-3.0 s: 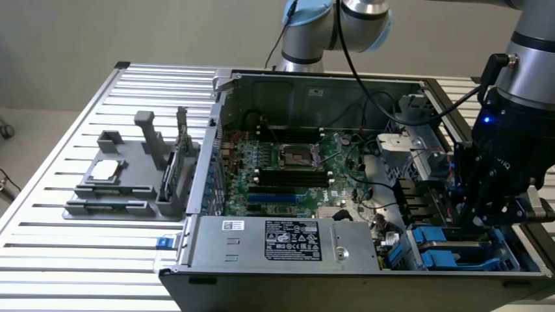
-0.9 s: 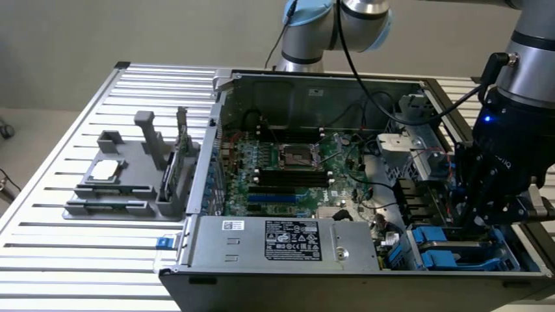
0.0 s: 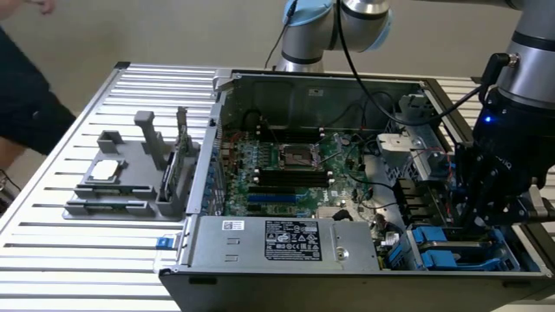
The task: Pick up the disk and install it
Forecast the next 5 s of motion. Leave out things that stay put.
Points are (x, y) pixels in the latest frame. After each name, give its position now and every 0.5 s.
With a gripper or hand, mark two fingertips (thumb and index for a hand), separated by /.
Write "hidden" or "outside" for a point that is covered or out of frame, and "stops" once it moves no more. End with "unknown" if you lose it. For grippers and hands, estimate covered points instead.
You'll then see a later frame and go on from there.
human hand: (52, 7)/(43, 14) outside outside outside (487, 6)/(498, 12) outside outside outside outside outside outside
gripper: (464, 235)/(462, 230) (464, 235)/(462, 231) (464, 235)/(461, 231) (463, 235)/(461, 231) (463, 234)/(460, 229) (469, 232)/(462, 223) (471, 229)/(465, 219) (471, 228)/(465, 219) (469, 223)/(468, 223) stops

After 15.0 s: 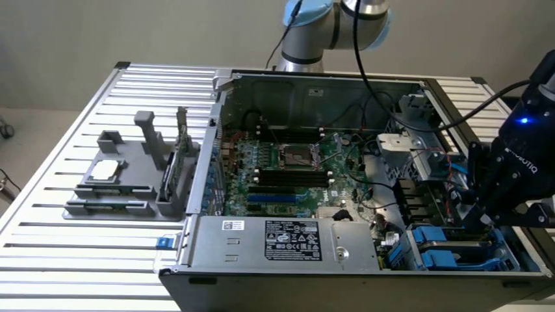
gripper: (466, 230)/(466, 230) (468, 228)/(468, 228) (472, 227)/(472, 226) (458, 230)/(458, 230) (440, 230)/(440, 229) (434, 230)/(434, 229) (434, 230)/(434, 229) (434, 230)/(433, 229) (436, 234)/(431, 225) (437, 236)/(429, 222) (435, 227)/(428, 213)

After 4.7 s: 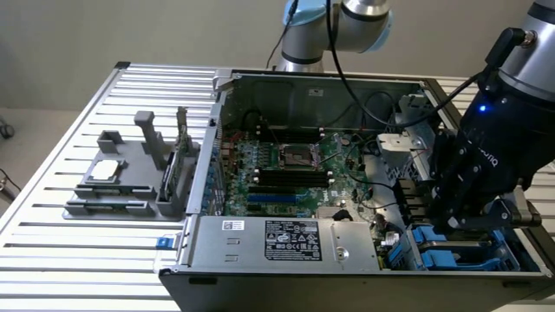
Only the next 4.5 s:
gripper: (436, 235)/(429, 220) (434, 221)/(427, 208) (437, 213)/(430, 200) (447, 210)/(439, 197) (452, 207)/(444, 194) (457, 207)/(449, 194) (460, 208)/(452, 196) (463, 209)/(455, 196) stops

